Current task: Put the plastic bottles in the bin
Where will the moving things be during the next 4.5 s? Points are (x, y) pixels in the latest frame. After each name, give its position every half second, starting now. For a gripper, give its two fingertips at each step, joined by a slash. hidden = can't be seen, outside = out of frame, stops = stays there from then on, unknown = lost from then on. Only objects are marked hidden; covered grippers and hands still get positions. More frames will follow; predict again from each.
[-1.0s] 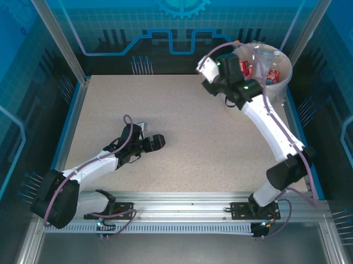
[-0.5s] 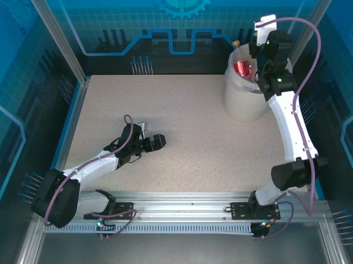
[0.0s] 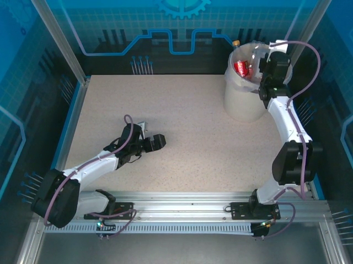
robot's left gripper: (148, 140)/(163, 137) (148, 141)/(164, 138) (148, 141)/(164, 138) (148, 140)/(164, 138) (141, 125)/(159, 125) (102, 132)/(123, 129) (102, 126)/(121, 123) (108, 121)/(128, 119) (113, 121)/(132, 121) (113, 121)/(132, 121)
robot's right gripper: (273, 53)/(280, 54) (280, 65)/(286, 68) (274, 62)/(286, 68) (277, 58)/(295, 66) (255, 74)/(274, 77) (223, 134)/(243, 129) (225, 127)/(244, 123) (228, 124)/(247, 122) stops

